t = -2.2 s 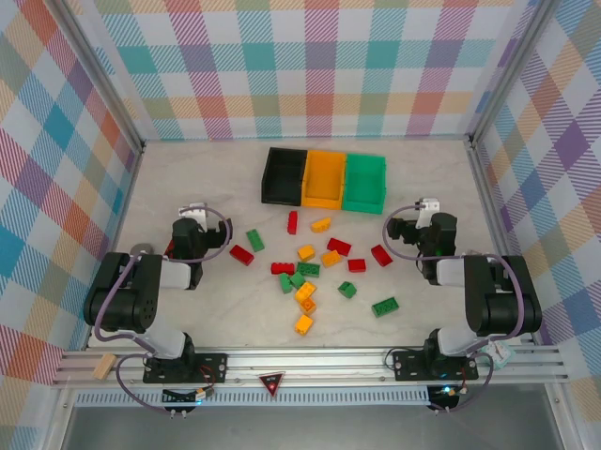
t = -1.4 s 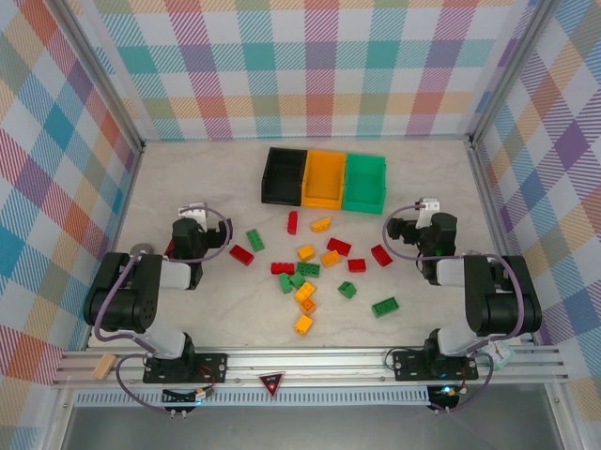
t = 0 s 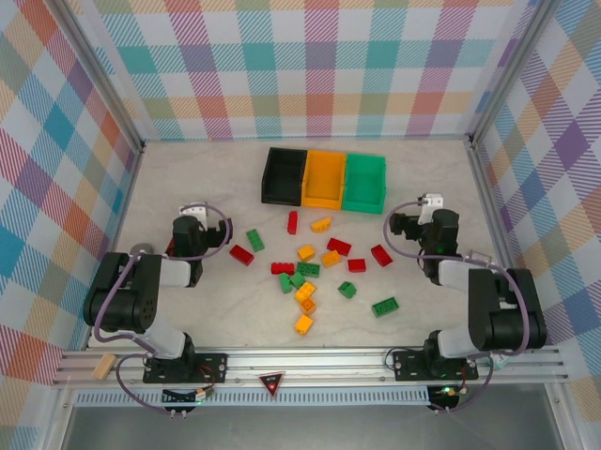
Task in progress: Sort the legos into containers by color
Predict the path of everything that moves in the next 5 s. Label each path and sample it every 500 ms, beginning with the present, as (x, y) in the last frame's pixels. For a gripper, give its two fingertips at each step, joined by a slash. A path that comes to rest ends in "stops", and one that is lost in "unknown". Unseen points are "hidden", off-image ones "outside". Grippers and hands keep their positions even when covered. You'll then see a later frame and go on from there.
red lego brick: (292, 222) (292, 222) (292, 222) (292, 222) (292, 222) hidden hidden hidden (328, 176) stops
robot's left gripper: (193, 221)/(224, 220) (188, 212)/(219, 208) (207, 215)/(233, 201) (265, 223)/(287, 222) (282, 224)/(298, 224) (285, 228)/(294, 228) (291, 220)/(296, 221) (310, 180)/(321, 180) (287, 209)/(308, 209) (262, 225)/(283, 226) (238, 230)/(259, 229)
robot's right gripper: (397, 212)/(428, 211) (401, 205)/(430, 211) (379, 214)/(406, 221) (377, 220)/(405, 228) (377, 220)/(405, 228) (376, 223)/(404, 231) (376, 221)/(403, 229) (375, 221)/(403, 229) (365, 222)/(392, 229) (339, 233)/(361, 233) (327, 238)/(350, 236)

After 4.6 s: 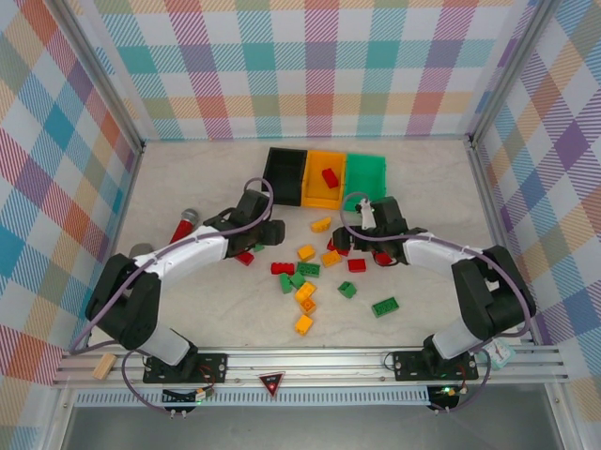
curved yellow lego brick: (320, 224) hidden (320, 224) (320, 224) hidden hidden hidden hidden hidden (363, 177) (363, 177)
robot's left gripper: (256, 228)/(277, 229) (237, 233)/(257, 232) (244, 240)/(263, 238) (252, 243)/(270, 241) (253, 243)/(271, 241) (253, 241)/(271, 239) (249, 238)/(268, 236) (244, 241)/(263, 239) (246, 233)/(265, 231) (243, 238)/(261, 236) (247, 238)/(260, 237)
robot's right gripper: (336, 238)/(358, 238) (322, 235)/(345, 233) (311, 227)/(336, 229) (312, 227)/(331, 227) (316, 230)/(330, 229) (325, 212)/(340, 211) (343, 176)/(366, 177) (337, 214)/(363, 212) (341, 234)/(365, 229) (349, 232)/(374, 228) (349, 228)/(375, 225)

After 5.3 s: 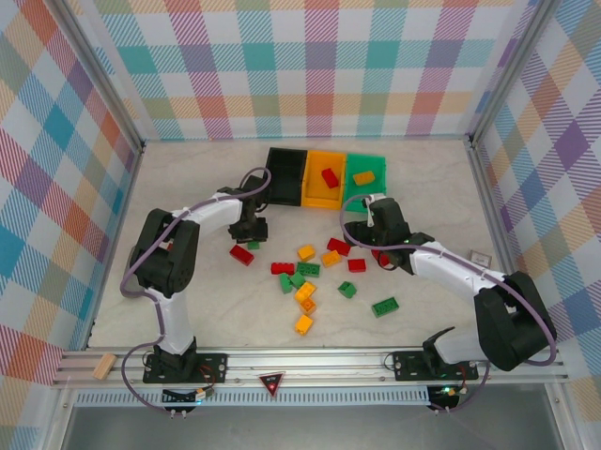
long green lego brick: (253, 238) (262, 215) (281, 174) (284, 177) (287, 180) (290, 183) (290, 183) (290, 183) (289, 183) stops
robot's left gripper: (249, 241)/(259, 240) (260, 217)/(269, 217) (276, 175)/(287, 175) (277, 213)/(295, 215) (295, 250)/(314, 262) (293, 262)/(314, 279) (297, 262)/(317, 279) (299, 263)/(316, 275) (297, 243)/(315, 254) (279, 180)/(300, 184) (269, 188)/(295, 189)

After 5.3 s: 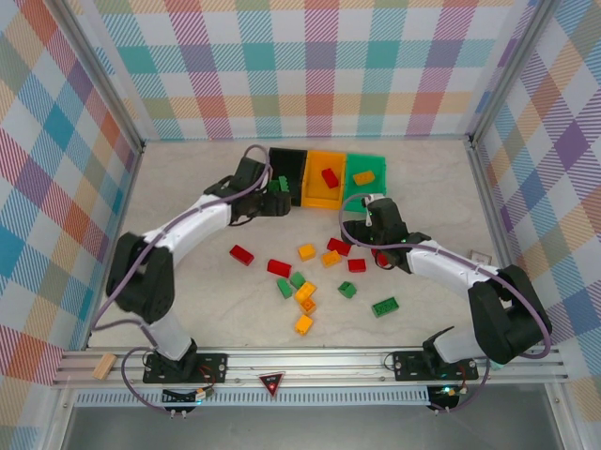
square green lego brick: (347, 290) (347, 290) (347, 290) hidden hidden hidden (290, 181) stops
robot's left gripper: (256, 204)/(283, 204) (237, 232)/(264, 233) (233, 230)/(260, 232) (229, 229)/(257, 230) (229, 228)/(257, 229) (229, 233)/(257, 234) (225, 235)/(253, 234) (220, 235)/(247, 232) (215, 237)/(241, 230) stops
robot's right gripper: (347, 228)/(373, 225) (335, 241)/(359, 238) (340, 274)/(363, 273) (337, 301)/(360, 295) (337, 291)/(348, 287) (279, 224)/(289, 220) (277, 181)/(296, 177) (273, 254)/(288, 244) (269, 272)/(281, 262) (274, 271)/(279, 265) (296, 210)/(303, 207)

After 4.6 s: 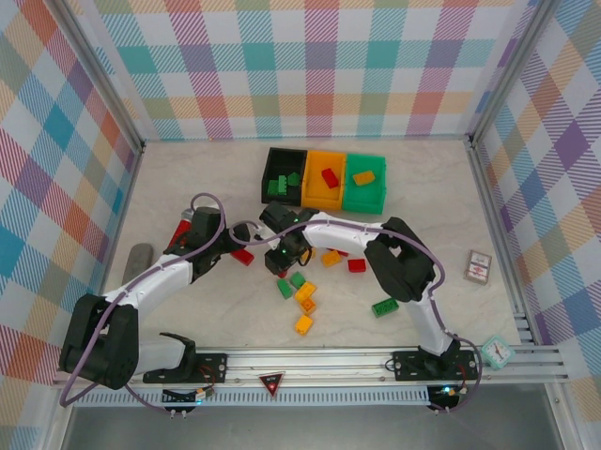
red lego brick: (278, 268) hidden hidden hidden hidden (320, 194) stops
robot's left gripper: (215, 238)/(241, 231) (216, 239)/(242, 232) (216, 239)/(241, 233) (209, 242)/(235, 233) (202, 249)/(223, 235) (199, 255)/(219, 239) (200, 255)/(219, 238) (202, 255)/(222, 239) (205, 251)/(224, 236) (208, 249)/(227, 234) (237, 245)/(257, 235)
robot's right gripper: (274, 268)/(279, 263) (305, 193)/(312, 191) (306, 185)/(321, 181) (273, 236)/(287, 228) (245, 251)/(259, 242) (238, 261)/(252, 250) (241, 261)/(250, 254) (262, 241)/(272, 235) (307, 192)/(319, 191) (314, 203)/(331, 202) (337, 222)/(355, 220)

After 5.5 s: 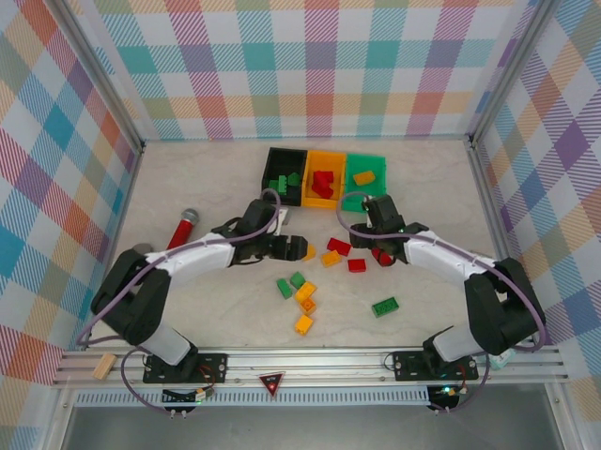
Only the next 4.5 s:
square yellow lego brick: (306, 251) hidden hidden hidden hidden hidden (367, 182) (362, 183) stops
robot's left gripper: (281, 247)/(304, 249) (294, 253)/(317, 259) (296, 254)/(313, 258) (307, 240)/(323, 244) (339, 195)/(354, 197) (351, 179)/(376, 181) (321, 215)/(345, 219) (320, 246)/(339, 254) (323, 258)/(337, 269) (326, 258)/(334, 265)
robot's right gripper: (356, 235)/(374, 232) (359, 235)/(378, 233) (358, 234)/(376, 232) (358, 233)/(377, 232) (370, 231)/(390, 231) stops

